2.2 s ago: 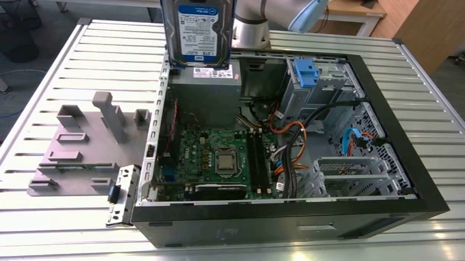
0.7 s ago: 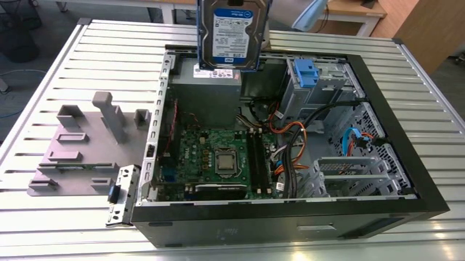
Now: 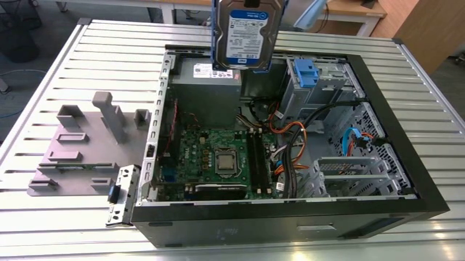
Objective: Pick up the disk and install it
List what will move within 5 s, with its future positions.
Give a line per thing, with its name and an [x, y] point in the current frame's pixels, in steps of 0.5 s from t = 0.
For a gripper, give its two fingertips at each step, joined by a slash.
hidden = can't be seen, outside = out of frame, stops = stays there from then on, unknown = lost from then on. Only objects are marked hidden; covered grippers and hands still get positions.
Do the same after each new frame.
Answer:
hard disk in blue caddy: [248, 31] [257, 32] [265, 32] [271, 33] [273, 33] [273, 33] [274, 35] [274, 36] [275, 39] [276, 42] [278, 46]
black robot gripper: [251, 7]/[251, 1] [263, 7]/[262, 2] [272, 8]/[271, 3] [279, 9]/[277, 4] [281, 9]/[280, 4] [281, 9]/[280, 4] [282, 11]/[280, 6] [282, 12]/[281, 7] [283, 15]/[282, 9] [284, 18]/[283, 12] [286, 22]/[284, 16]

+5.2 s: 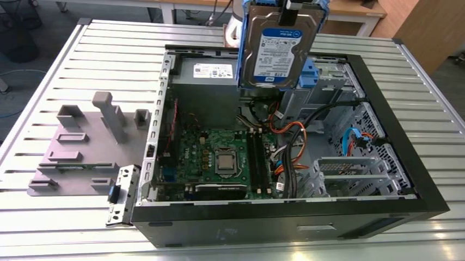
hard disk in blue caddy: [278, 47] [280, 53] [282, 59] [284, 65] [286, 72] [289, 82] [292, 91] [294, 101] [297, 112] [300, 120] [300, 121]
black robot gripper: [286, 24]/[285, 18] [289, 31]/[287, 24] [291, 37]/[289, 31] [293, 44]/[292, 37] [296, 51]/[294, 44] [299, 62]/[298, 55] [303, 73]/[301, 65] [307, 84]/[304, 75] [311, 97]/[308, 88] [314, 105]/[311, 96] [314, 108]/[312, 98]

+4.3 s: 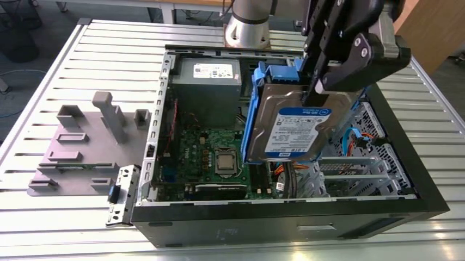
hard disk in blue caddy: [299, 119] [300, 121] [303, 122] [309, 122] [320, 122] [336, 123] [352, 123] [364, 124] [374, 125] [384, 127] [385, 129]
black robot gripper: [313, 104]/[311, 95] [314, 107]/[312, 97] [318, 108]/[315, 99] [325, 109]/[322, 99] [337, 109]/[334, 100] [356, 110]/[352, 100] [375, 111]/[371, 101] [389, 112]/[385, 102] [400, 113]/[396, 103] [412, 114]/[407, 104] [413, 116]/[408, 107]

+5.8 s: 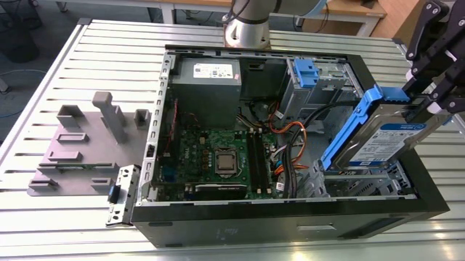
hard disk in blue caddy: [387, 133] [386, 134] [386, 135] [385, 136] [383, 138] [381, 141] [379, 143] [376, 146] [373, 149] [370, 152] [367, 155]
black robot gripper: [415, 120]/[410, 111] [414, 122]/[409, 112] [413, 123]/[408, 114] [412, 125]/[407, 115] [409, 127]/[404, 118] [405, 130]/[401, 121] [402, 133]/[398, 123] [399, 136]/[394, 126] [395, 139]/[390, 130] [390, 142]/[387, 134] [386, 146]/[383, 138]

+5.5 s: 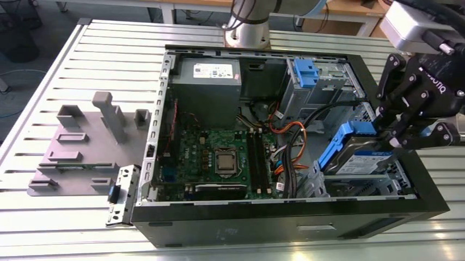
hard disk in blue caddy: [363, 159] [360, 162] [357, 165] [354, 168] [351, 170] [348, 173] [345, 176] [343, 178] [341, 180] [337, 184] [336, 186]
black robot gripper: [382, 149]/[379, 141] [378, 153]/[374, 145] [373, 156]/[370, 149] [370, 160]/[366, 152] [366, 163]/[363, 155] [362, 166]/[359, 159] [359, 169]/[356, 162] [356, 171]/[353, 164] [355, 173]/[351, 164] [356, 174]/[348, 158] [357, 174]/[348, 154]

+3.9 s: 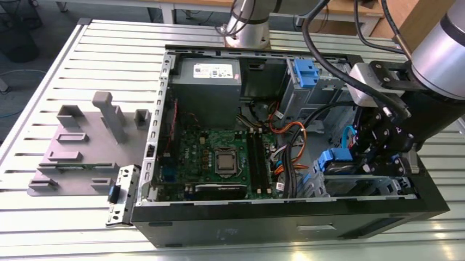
black robot gripper: [355, 173]/[352, 165] [355, 174]/[349, 159] [356, 174]/[348, 155] [358, 173]/[349, 153] [359, 172]/[350, 152] [360, 170]/[351, 150] [364, 167]/[354, 147] [365, 167]/[355, 146] [365, 166]/[355, 146] stops

